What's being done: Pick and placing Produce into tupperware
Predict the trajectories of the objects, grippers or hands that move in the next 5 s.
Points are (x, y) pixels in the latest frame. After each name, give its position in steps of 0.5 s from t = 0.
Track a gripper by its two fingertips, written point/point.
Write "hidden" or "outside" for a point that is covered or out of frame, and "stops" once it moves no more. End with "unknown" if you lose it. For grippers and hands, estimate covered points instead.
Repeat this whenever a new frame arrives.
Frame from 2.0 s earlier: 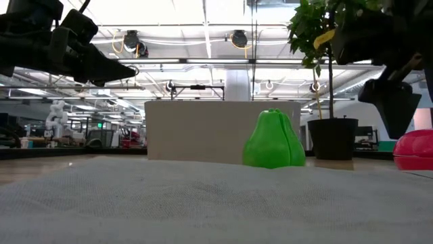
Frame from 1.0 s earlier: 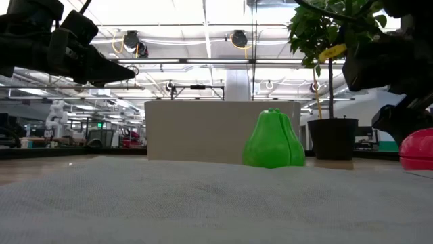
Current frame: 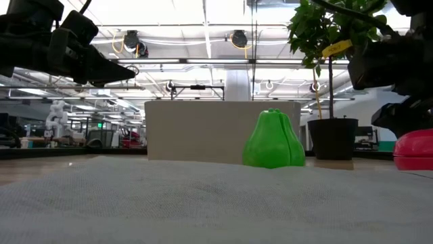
red toy fruit: (423, 150) (411, 149) (398, 147) (359, 107) (303, 60) (258, 57) (242, 97) hidden hidden hidden hidden
robot's right gripper: outside/(410, 186) outside/(410, 186) (417, 167)/(387, 170) (386, 132)/(361, 140) (314, 65)/(297, 80) (264, 66)/(255, 74) (244, 109)/(233, 113) (255, 125)/(235, 122) (253, 125)/(233, 124) (256, 129)/(236, 128) (254, 127)/(235, 128)

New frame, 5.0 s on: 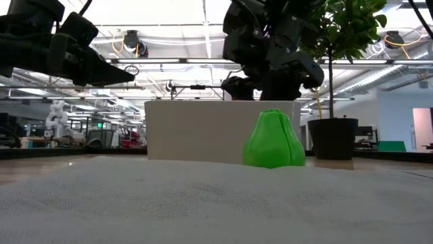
robot's right gripper: (254, 127)/(235, 128) (262, 130)/(243, 132) (265, 129)/(243, 132) (254, 100)/(238, 101) (246, 97)/(245, 98) (240, 30)/(240, 30) outside outside (324, 29)/(324, 29) (326, 38)/(326, 38) (323, 62)/(323, 62)

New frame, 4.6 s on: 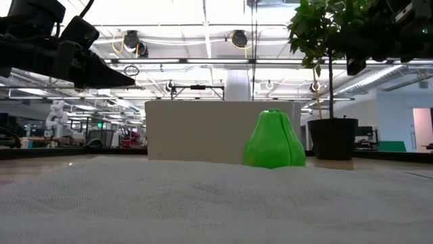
robot's left gripper: (136, 81)/(136, 81) (136, 82)/(136, 82) (135, 85)/(135, 85) (135, 86)/(135, 86) (135, 86)/(135, 86) (142, 53)/(141, 52) (173, 15)/(172, 14) outside outside outside outside
robot's right gripper: (326, 41)/(326, 41) (322, 63)/(322, 63) stops

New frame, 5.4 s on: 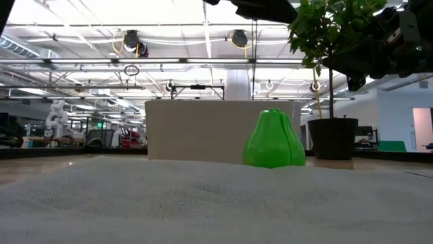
green toy pear: (274, 140) (274, 140) (274, 140) (274, 140) (274, 140) (274, 140) (274, 140) (277, 140) (287, 109) (277, 46) (227, 1)
robot's left gripper: (293, 16)/(270, 2) (282, 42)/(245, 46) (315, 19)/(299, 18) (295, 35)/(250, 13) (290, 66)/(249, 55) (291, 91)/(247, 93) (302, 132)/(255, 150) (305, 146)/(258, 168) (302, 131)/(280, 142) (300, 35)/(285, 35) outside
robot's right gripper: (323, 65)/(323, 65) (323, 69)/(323, 69) (323, 70)/(323, 70) (323, 70)/(323, 70) (323, 72)/(323, 72) (323, 76)/(323, 76) stops

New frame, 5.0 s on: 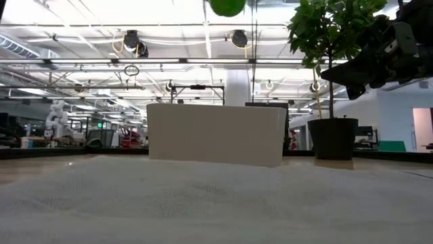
green toy pear: (227, 1) (227, 38) (227, 75) (208, 97) (199, 108) hidden hidden hidden hidden hidden hidden
robot's left gripper: outside (250, 29)/(247, 14) (235, 80)/(232, 71) (216, 107)/(213, 103) (210, 119)/(205, 116) (208, 125)/(203, 122) (209, 133)/(204, 131) (212, 131)/(205, 128) (217, 117)/(208, 115) (204, 94)/(199, 93) (178, 51)/(177, 51)

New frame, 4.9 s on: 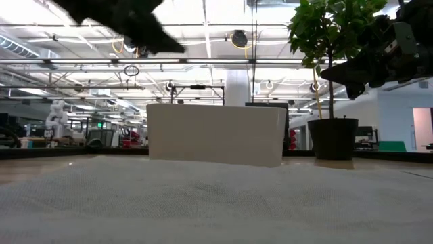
white plastic container: (216, 135) (216, 135) (216, 135) (216, 135) (216, 135) (216, 135) (216, 135) (216, 135) (215, 135) (210, 135) (206, 134)
robot's left gripper: (189, 49)/(188, 49) (144, 70)/(144, 70) (137, 85)/(137, 85) stops
robot's right gripper: (321, 77)/(321, 77) (320, 75)/(320, 75) (316, 79)/(316, 79) (306, 88)/(306, 88) (272, 95)/(272, 95) (253, 104)/(253, 104) (252, 113)/(252, 113) (253, 115)/(253, 115) (256, 120)/(256, 120) stops

